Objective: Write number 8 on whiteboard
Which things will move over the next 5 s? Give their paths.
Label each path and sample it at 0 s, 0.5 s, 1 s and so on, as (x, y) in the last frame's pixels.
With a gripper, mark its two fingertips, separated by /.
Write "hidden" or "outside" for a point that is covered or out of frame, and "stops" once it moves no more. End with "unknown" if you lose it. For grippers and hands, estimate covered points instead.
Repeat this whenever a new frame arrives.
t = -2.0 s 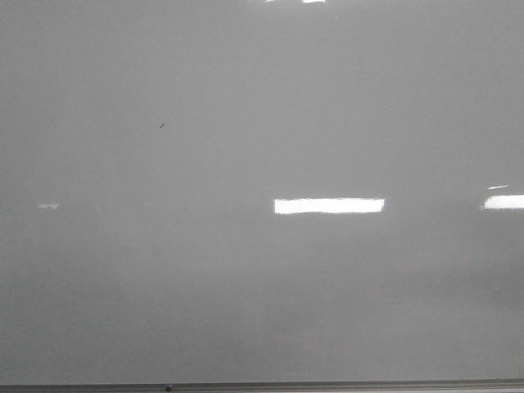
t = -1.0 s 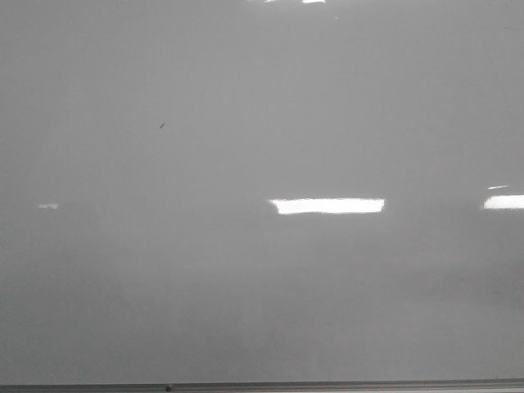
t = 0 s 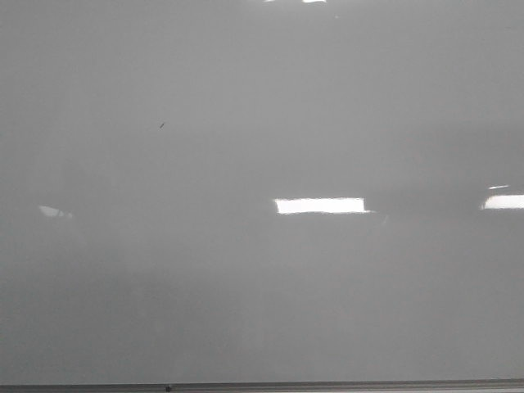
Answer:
black-capped white marker with taped red magnet: hidden hidden hidden hidden hidden hidden hidden hidden (104, 146) (165, 183) (173, 175)
robot's left gripper: outside outside outside outside outside outside outside outside (139, 172)/(144, 179) (211, 214)/(214, 228) (219, 201)/(223, 214)
robot's right gripper: outside outside outside outside outside outside outside outside outside (235, 42)/(265, 41) (166, 124)/(188, 114)

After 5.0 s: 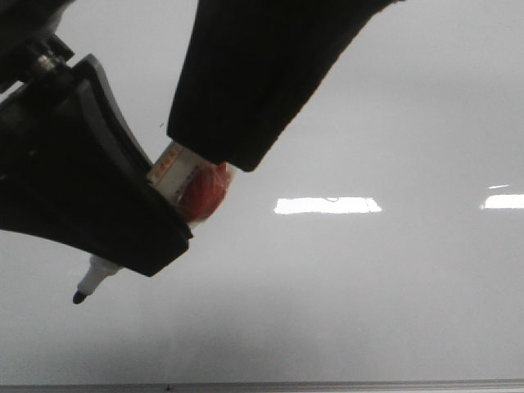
black-capped white marker with taped red magnet: (172, 175) (239, 142) (306, 109) (295, 49) (255, 48) (226, 84) (259, 107) (254, 108) (236, 106) (251, 64) (176, 26)
robot's left gripper: (219, 201)/(223, 214) (222, 179)/(234, 211) (128, 87)/(140, 101) outside outside outside outside outside outside outside outside
robot's right gripper: (166, 124)/(189, 114) (169, 123)/(184, 116) (325, 61)/(336, 63) outside (269, 17)/(282, 27) (235, 75)/(248, 83) (283, 86)/(295, 93) (246, 150)/(259, 156) (238, 107)/(251, 115) (272, 49)/(284, 58) (198, 1)/(212, 9)

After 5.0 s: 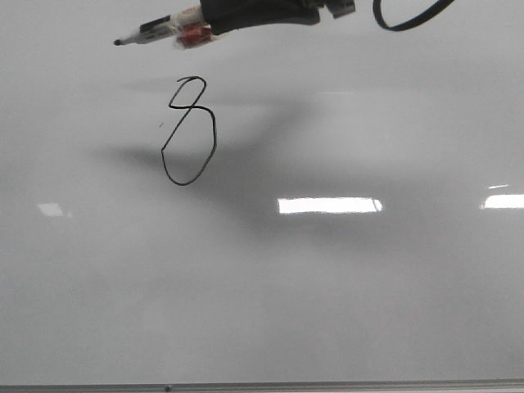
black-capped white marker with taped red magnet: (183, 23) (63, 73) hidden (2, 32) (7, 34) hidden hidden hidden hidden hidden hidden
robot's left gripper: outside outside outside outside (9, 77)/(13, 81) outside outside outside outside outside outside
robot's right gripper: (201, 6)/(214, 14) (106, 27)/(114, 19) outside outside outside outside outside stops

